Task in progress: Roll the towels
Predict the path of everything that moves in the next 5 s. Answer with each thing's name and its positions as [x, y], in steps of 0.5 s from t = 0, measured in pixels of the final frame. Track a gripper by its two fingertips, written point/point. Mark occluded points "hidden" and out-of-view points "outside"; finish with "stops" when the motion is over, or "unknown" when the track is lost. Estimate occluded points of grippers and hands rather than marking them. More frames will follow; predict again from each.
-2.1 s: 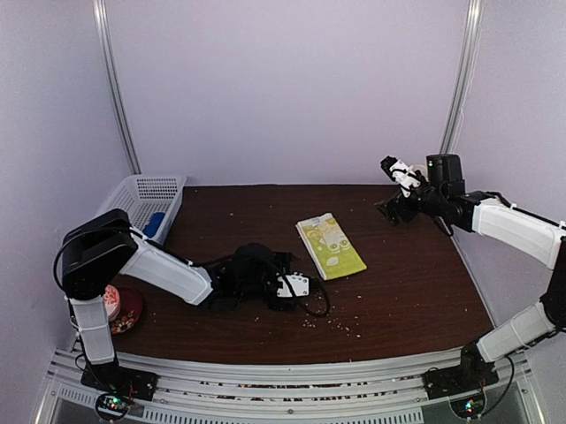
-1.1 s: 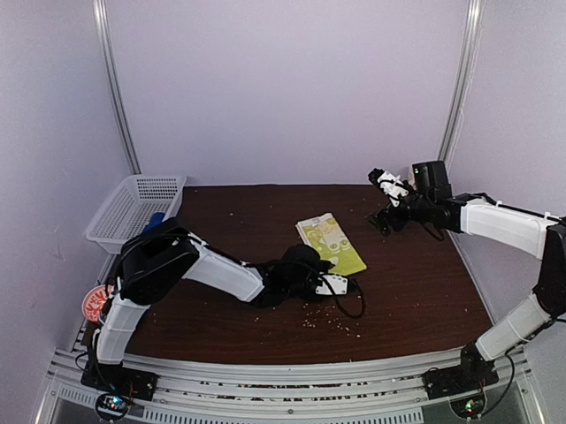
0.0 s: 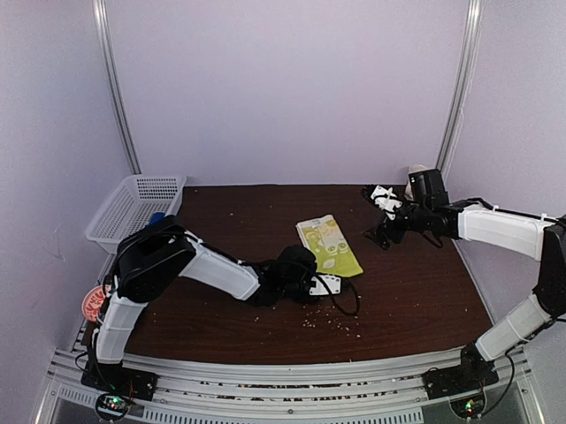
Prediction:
green and white patterned towel: [329, 248] [322, 260] [319, 263] [317, 266] stops
robot's left gripper: [324, 279]/[324, 281] [312, 292]/[312, 293] [310, 297]/[311, 298] [306, 299]/[307, 300] [300, 299]/[300, 300] [300, 299]/[301, 300] [278, 292]/[287, 310] [284, 283]/[293, 309] [296, 285]/[301, 311] [309, 291]/[309, 315] [306, 298]/[307, 309]
robot's right gripper: [362, 234]/[378, 206] [367, 282]/[367, 248] [368, 298]/[361, 265] [358, 302]/[352, 274] [345, 304]/[340, 286] [338, 298]/[337, 298] [333, 290]/[333, 290] [336, 294]/[336, 294] [342, 292]/[342, 292] [342, 293]/[342, 293] [345, 289]/[345, 289]

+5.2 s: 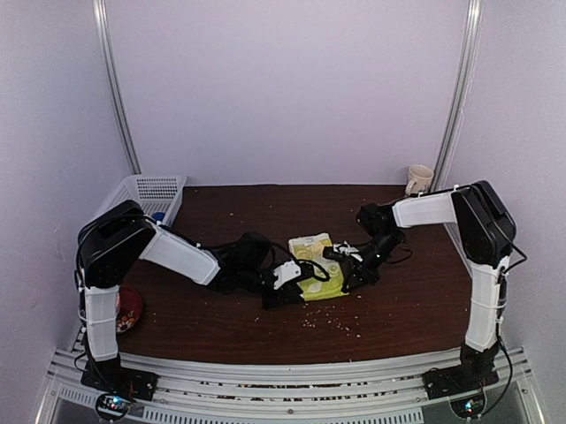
robot's left gripper: [302, 294]/[303, 302] [305, 297]/[305, 298] [302, 292]/[303, 292] [301, 286]/[301, 286] [277, 276]/[288, 289] [308, 259]/[317, 273] [314, 278]/[315, 279] stops
robot's right gripper: [344, 290]/[344, 290] [343, 284]/[343, 284] [342, 282]/[342, 282] [342, 279]/[342, 279] [343, 278]/[343, 278] [343, 279]/[343, 278] [343, 279]/[343, 279] [341, 280]/[344, 278] [351, 268]/[352, 263] [343, 277]/[343, 277] [344, 274]/[345, 273]

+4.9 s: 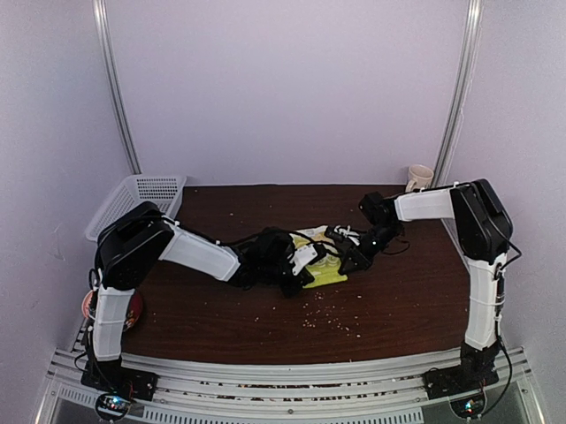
green and white patterned towel: [319, 258] [318, 259] [317, 259] [317, 259] [316, 259] [316, 259] [314, 259] [317, 263] [323, 269] [326, 271] [327, 273]
robot's left gripper: [312, 280]/[312, 281] [309, 280]/[310, 281] [308, 281]/[309, 281] [309, 281]/[309, 282] [308, 281]/[309, 282] [308, 281]/[308, 282] [282, 272]/[291, 290] [286, 277]/[291, 301] [302, 285]/[304, 311] [308, 287]/[308, 309] [311, 295]/[311, 300]
robot's right gripper: [341, 272]/[341, 272] [358, 284]/[357, 273] [360, 304]/[354, 287] [347, 293]/[343, 278] [342, 284]/[340, 274] [339, 279]/[339, 279] [336, 283]/[336, 282] [343, 288]/[343, 288] [346, 293]/[346, 293] [349, 298]/[349, 298] [350, 299]/[350, 299]

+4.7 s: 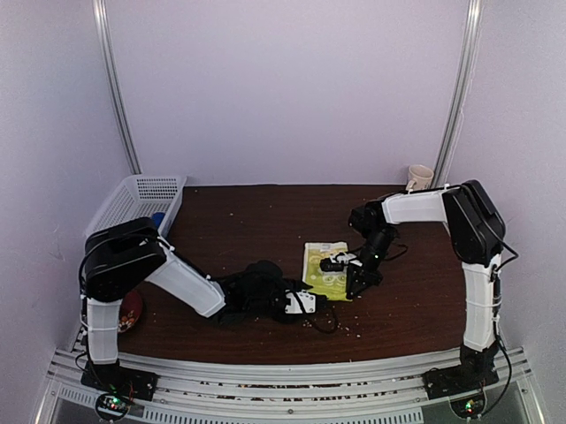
robot's left gripper: [311, 288]/[311, 307] [312, 297]/[311, 299] [322, 303]/[321, 305] [318, 304]/[318, 306] [316, 297]/[317, 298] [317, 295]/[318, 296] [316, 295]/[317, 295] [316, 294]/[317, 295] [316, 292]/[317, 293] stops
robot's right gripper: [349, 299]/[349, 298] [351, 299]/[351, 299] [360, 296]/[357, 291] [372, 295]/[365, 278] [365, 308]/[358, 295] [352, 304]/[347, 292] [352, 306]/[347, 295] [352, 306]/[347, 295] [349, 301]/[345, 288] [349, 299]/[345, 286] [346, 292]/[344, 284]

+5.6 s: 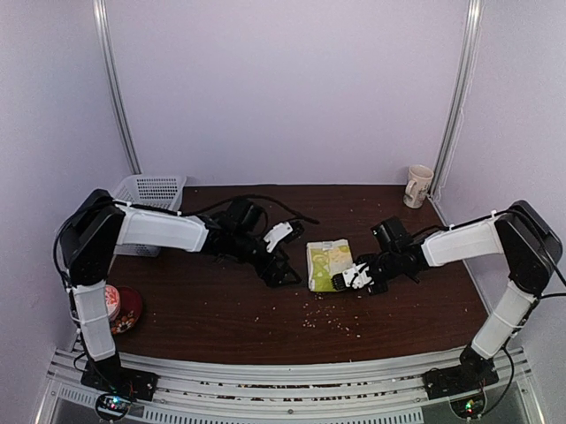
green and white patterned towel: [331, 266] [332, 267] [334, 271] [337, 274] stops
robot's left gripper: [288, 260]/[300, 282] [303, 268]/[308, 306] [317, 279]/[315, 307] [319, 285]/[316, 303] [321, 295]/[320, 297] [326, 298]/[326, 300] [322, 300]/[322, 302] [322, 300]/[322, 302] [324, 298]/[324, 300] [324, 298]/[325, 300] [322, 296]/[324, 304]
robot's right gripper: [347, 286]/[347, 284] [347, 287]/[347, 286] [349, 291]/[349, 290] [352, 295]/[351, 294] [354, 295]/[353, 295] [364, 298]/[359, 289] [375, 302]/[367, 285] [367, 297]/[360, 276] [358, 306]/[352, 287] [355, 299]/[352, 288] [353, 292]/[352, 291]

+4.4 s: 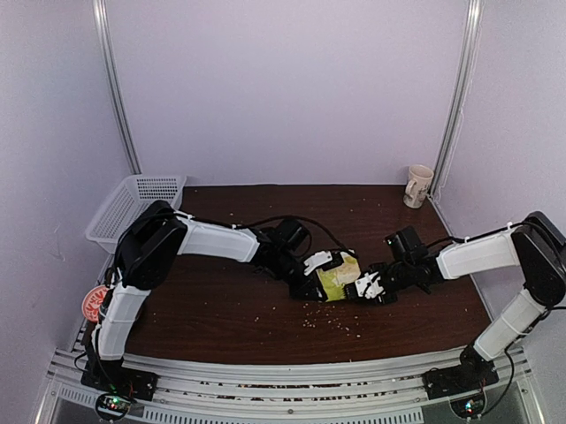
green and white patterned towel: [338, 276] [338, 276] [339, 276] [340, 277] [343, 279] [346, 280] [348, 280] [351, 281] stops
robot's left gripper: [324, 298]/[325, 300] [323, 296]/[325, 304] [296, 286]/[303, 304] [308, 285]/[309, 312] [318, 285]/[316, 305] [322, 292]/[322, 299] [326, 299]/[325, 300] [332, 304]/[332, 306] [333, 303]/[333, 304] [336, 301]/[336, 303] [337, 301]/[337, 302]
robot's right gripper: [356, 300]/[352, 287] [353, 292]/[352, 290] [352, 296]/[351, 294] [349, 294]/[349, 293] [354, 296]/[353, 295] [357, 298]/[356, 297] [361, 298]/[358, 291] [378, 300]/[370, 266] [379, 293]/[374, 256] [381, 320]/[372, 296] [372, 308]/[367, 289]

